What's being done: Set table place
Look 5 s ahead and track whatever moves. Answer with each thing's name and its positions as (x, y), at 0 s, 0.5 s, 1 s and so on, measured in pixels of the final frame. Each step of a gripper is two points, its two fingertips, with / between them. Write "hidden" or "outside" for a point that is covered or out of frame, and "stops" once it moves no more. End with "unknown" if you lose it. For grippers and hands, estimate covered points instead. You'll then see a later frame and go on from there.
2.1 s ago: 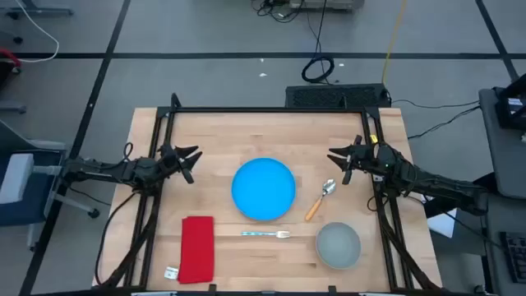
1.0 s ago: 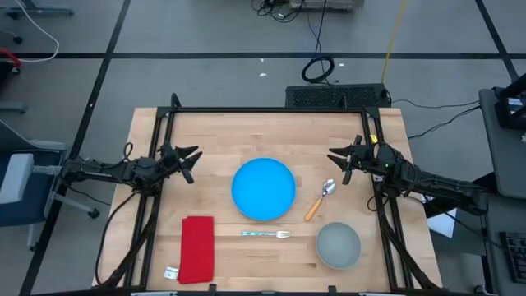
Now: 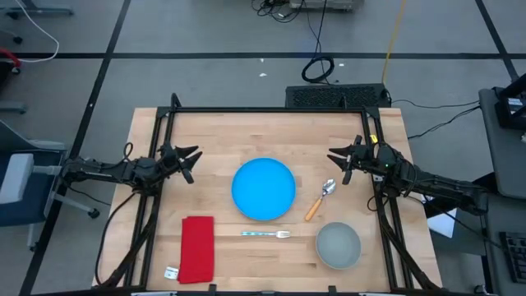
robot's left gripper: (199, 148)/(203, 153) (199, 148)/(203, 153) (199, 146)/(202, 151) (196, 143)/(198, 148) (178, 124)/(180, 131) (193, 126)/(196, 133) (194, 125)/(197, 133) (194, 122)/(198, 129) (203, 126)/(207, 133) stops
robot's right gripper: (327, 155)/(329, 150) (327, 154)/(329, 150) (331, 159)/(331, 153) (342, 156)/(341, 148) (342, 150)/(341, 142) (336, 138)/(336, 129) (329, 141)/(329, 133) (334, 154)/(334, 148) (346, 179)/(347, 174) (345, 209)/(346, 205) (352, 229)/(354, 225)

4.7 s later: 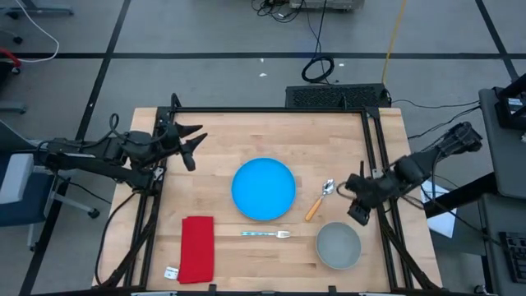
robot's right gripper: (348, 215)/(350, 211) (356, 234)/(358, 229) (355, 233)/(358, 228) (354, 233)/(357, 228) (353, 235)/(356, 230) (353, 234)/(356, 230) (351, 235)/(354, 231) (353, 234)/(354, 230) (352, 234)/(354, 231) (353, 231)/(354, 231) (354, 228)/(354, 227)

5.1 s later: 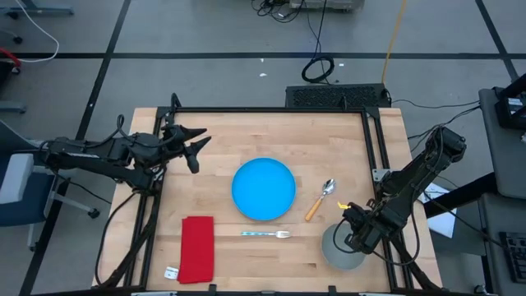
gray bowl: (344, 247) (340, 243) (337, 241) (332, 239) (322, 233) (312, 227) (298, 215) (283, 202) (271, 194) (265, 187) (264, 186)
robot's right gripper: (354, 227)/(355, 227) (350, 226)/(350, 226) (349, 222)/(349, 222) (345, 226)/(345, 226) (335, 223)/(335, 223) (321, 206)/(321, 206) (302, 193)/(302, 193) (286, 179)/(286, 179) (272, 172)/(272, 172) (267, 164)/(267, 164) (267, 166)/(267, 166)

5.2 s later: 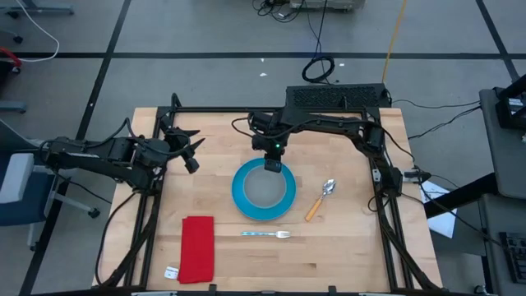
robot's left gripper: (201, 131)/(205, 138) (201, 131)/(205, 138) (201, 131)/(205, 138) (201, 131)/(205, 138) (201, 131)/(205, 138) (201, 131)/(205, 138) (201, 131)/(205, 138) (202, 133)/(206, 141) (209, 142)/(213, 149) (233, 160)/(235, 167) (247, 187)/(248, 195)
robot's right gripper: (267, 165)/(267, 165) (269, 169)/(269, 169) (266, 169)/(266, 169) (264, 167)/(264, 167) (264, 169)/(264, 169) (263, 168)/(263, 167) (263, 167)/(263, 165) (267, 161)/(267, 160) (291, 154)/(292, 151) (323, 169)/(323, 167) (322, 185)/(322, 183)

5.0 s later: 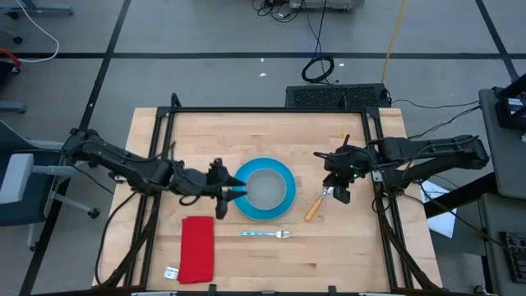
robot's left gripper: (247, 187)/(248, 195) (254, 226)/(254, 234) (255, 237)/(255, 246) (257, 236)/(256, 243) (258, 237)/(257, 245) (257, 237)/(257, 245) (257, 235)/(257, 243) (257, 231)/(257, 239) stops
robot's right gripper: (322, 185)/(322, 183) (315, 184)/(315, 182) (313, 184)/(313, 182) stops

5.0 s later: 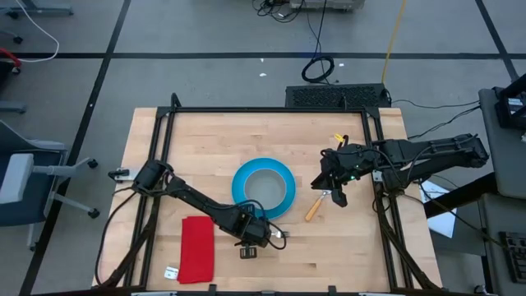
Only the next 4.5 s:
fork with light blue handle: (265, 234) (265, 234) (265, 233) (265, 234) (264, 236) (264, 237) (261, 233) (257, 221) (255, 210) (254, 198)
robot's left gripper: (254, 230)/(255, 238) (254, 233)/(254, 235) (254, 235)/(254, 236) (253, 237)/(254, 237) (252, 240)/(252, 240) (252, 239)/(252, 239) (251, 236)/(251, 236) (240, 226)/(240, 227) (239, 219)/(239, 219) (239, 204)/(239, 204)
robot's right gripper: (311, 188)/(311, 185) (311, 188)/(311, 185) (311, 188)/(311, 185) (310, 187)/(310, 185) (310, 187)/(310, 185) (309, 187)/(309, 184) (309, 187)/(309, 184) (310, 187)/(309, 185) (311, 190)/(311, 188) (314, 200)/(314, 197)

